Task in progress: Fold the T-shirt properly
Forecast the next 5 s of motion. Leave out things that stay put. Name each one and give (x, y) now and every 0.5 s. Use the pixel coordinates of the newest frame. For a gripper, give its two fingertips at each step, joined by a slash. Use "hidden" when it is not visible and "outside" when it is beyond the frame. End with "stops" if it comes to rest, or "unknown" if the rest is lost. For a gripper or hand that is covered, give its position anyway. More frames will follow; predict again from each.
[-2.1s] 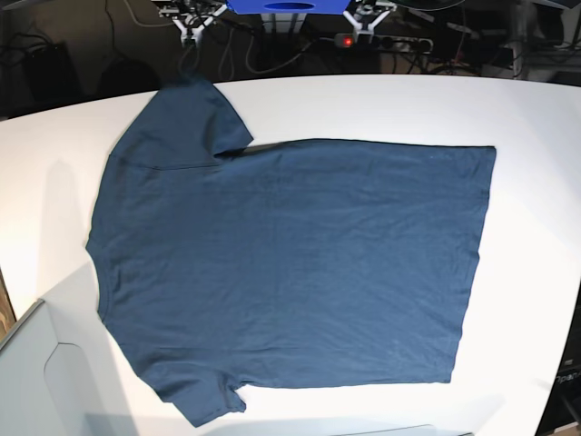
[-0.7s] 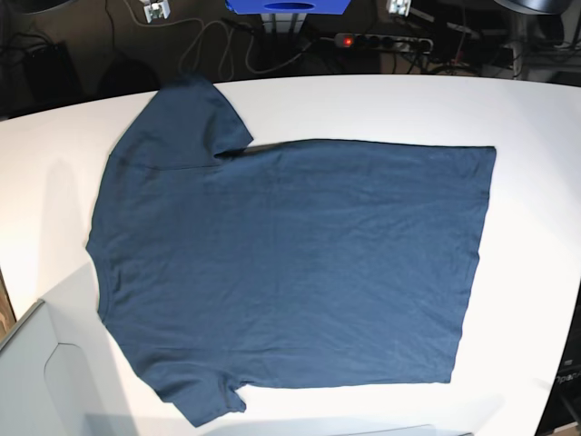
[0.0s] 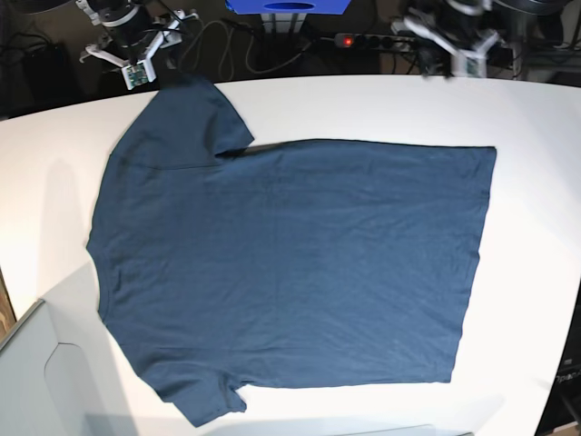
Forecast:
dark blue T-shirt: (275, 253) (275, 253) (275, 253) (275, 253) (275, 253) (276, 253) (277, 252) (277, 252) (277, 244) (278, 240) (279, 252)
robot's left gripper: (458, 79)/(440, 78) (516, 132)/(496, 140) (513, 140)/(497, 150) (512, 143)/(499, 151) (505, 146)/(504, 147) (505, 142)/(504, 143) (505, 142)/(504, 143) (505, 142)/(504, 142) (512, 131)/(511, 132) (510, 105)/(509, 106) (518, 147)/(517, 147)
robot's right gripper: (161, 77)/(133, 85) (164, 84)/(136, 92) (164, 87)/(136, 95) (164, 87)/(136, 95) (164, 87)/(133, 96) (171, 106)/(135, 116) (170, 105)/(140, 113) (153, 112)/(151, 112) (121, 119)/(120, 119) (118, 97)/(116, 98) (113, 149)/(112, 150)

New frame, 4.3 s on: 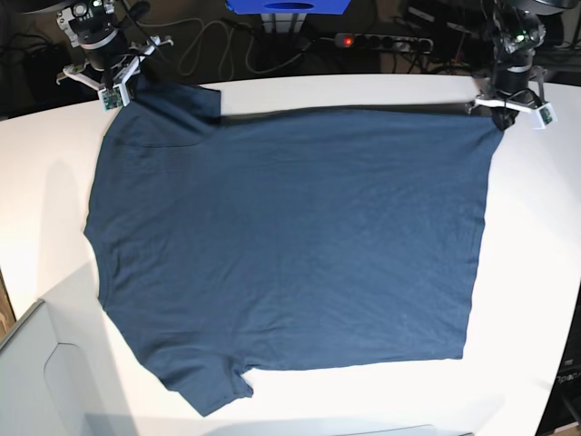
dark blue T-shirt: (278, 235) (279, 246) (280, 258) (281, 266) (282, 272) stops
robot's left gripper: (514, 119)/(513, 120) (513, 117)/(512, 118) (523, 174)/(522, 175) (525, 198)/(524, 199) (518, 211)/(517, 212) (516, 215)/(515, 216) (517, 224)/(517, 225) (533, 224)/(513, 239) (508, 184)/(490, 200) (504, 173)/(488, 188) (483, 184)/(482, 185)
robot's right gripper: (119, 105)/(118, 105) (116, 115)/(115, 115) (105, 195)/(104, 195) (124, 248)/(123, 248) (120, 289)/(118, 289) (146, 302)/(145, 303) (144, 293)/(143, 293) (146, 285)/(115, 299) (133, 243)/(103, 256) (96, 247)/(65, 255) (104, 223)/(76, 230)

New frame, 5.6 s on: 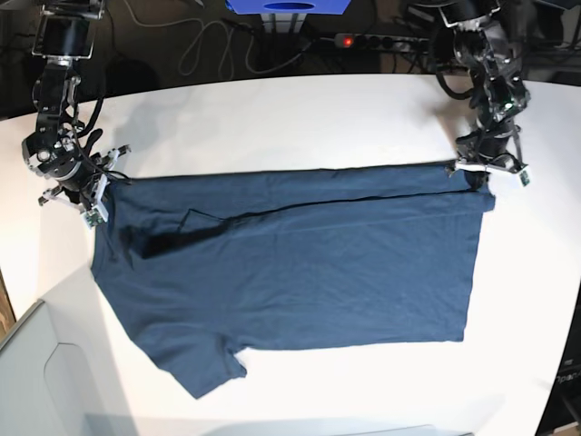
dark blue T-shirt: (280, 261) (278, 285) (276, 268) (275, 241) (274, 223) (273, 213) stops
robot's left gripper: (488, 185)/(487, 186) (518, 256)/(516, 257) (495, 200)/(494, 201) (484, 162)/(482, 162) (480, 127)/(478, 128) (480, 127)/(477, 128) (515, 129)/(495, 140) (526, 129)/(507, 142) (526, 130)/(507, 143) (528, 137)/(508, 150) (528, 138)/(509, 151)
robot's right gripper: (99, 206)/(96, 207) (71, 299)/(68, 301) (84, 227)/(82, 228) (86, 185)/(83, 186) (83, 162)/(81, 163) (65, 159)/(40, 173) (92, 207)/(69, 221) (107, 201)/(84, 213) (100, 198)/(99, 198) (83, 206)/(81, 207) (103, 208)/(80, 218)

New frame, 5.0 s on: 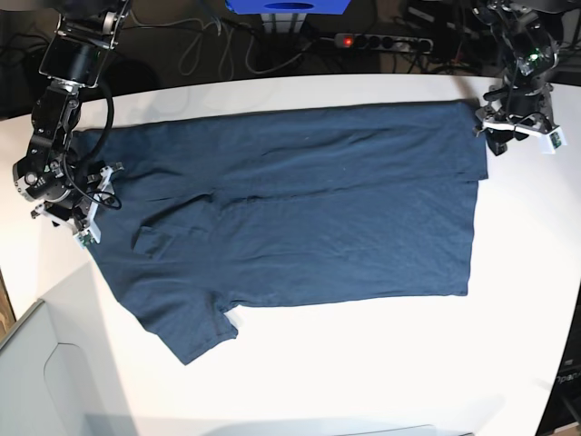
robot's left gripper: (528, 138)/(509, 151) (528, 137)/(509, 150) (528, 138)/(509, 151) (528, 138)/(509, 151) (538, 176)/(519, 191) (502, 298)/(477, 310) (473, 291)/(448, 298) (466, 288)/(465, 289) (466, 284)/(465, 284) (465, 283)/(464, 283) (468, 278)/(467, 278)
robot's right gripper: (104, 208)/(81, 218) (106, 201)/(90, 208) (94, 206)/(92, 207) (92, 204)/(90, 205) (76, 209)/(51, 219) (81, 248)/(55, 258) (82, 239)/(56, 249) (128, 317)/(105, 322) (134, 322)/(110, 325) (128, 306)/(110, 307) (111, 316)/(109, 316)

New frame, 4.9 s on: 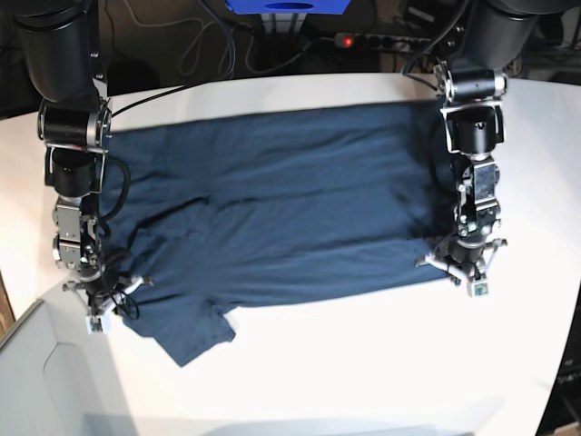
dark blue T-shirt: (274, 212) (273, 198) (270, 191) (266, 183) (263, 177) stops
robot's left gripper: (467, 281)/(465, 281) (481, 270)/(480, 270) (488, 218)/(486, 218) (487, 191)/(478, 196) (497, 195)/(479, 206) (488, 197)/(478, 203) (487, 201)/(486, 202) (490, 200)/(489, 201) (490, 200)/(489, 201) (492, 202)/(491, 203) (499, 213)/(498, 214)
robot's right gripper: (116, 316)/(114, 316) (93, 299)/(91, 299) (89, 233)/(87, 233) (114, 231)/(78, 240) (113, 232)/(77, 243) (113, 232)/(77, 243) (111, 249)/(73, 259) (135, 279)/(101, 288) (147, 265)/(116, 272) (130, 282)/(129, 282) (101, 270)/(100, 270)

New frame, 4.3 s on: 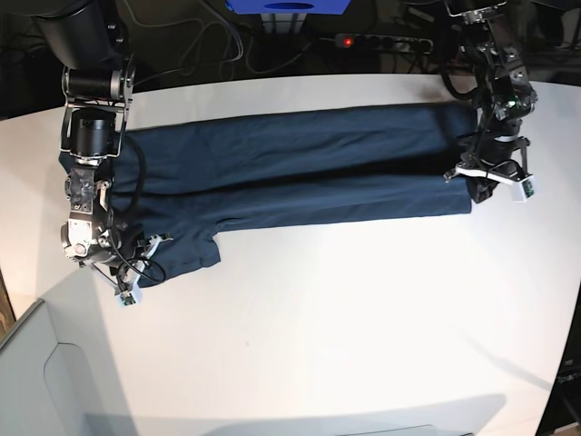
robot's left gripper: (492, 201)/(491, 201) (496, 213)/(495, 214) (499, 213)/(497, 214) (495, 203)/(494, 204) (487, 183)/(486, 184) (486, 179)/(485, 180) (477, 173)/(476, 174) (477, 172)/(476, 172) stops
robot's right gripper: (137, 268)/(136, 268) (117, 301)/(116, 301) (96, 224)/(95, 225) (107, 173)/(105, 174) (107, 174)/(106, 174) (102, 185)/(98, 186) (91, 184)/(71, 190) (105, 150)/(74, 162) (98, 148)/(90, 151) (89, 172)/(88, 172) (81, 216)/(80, 217)

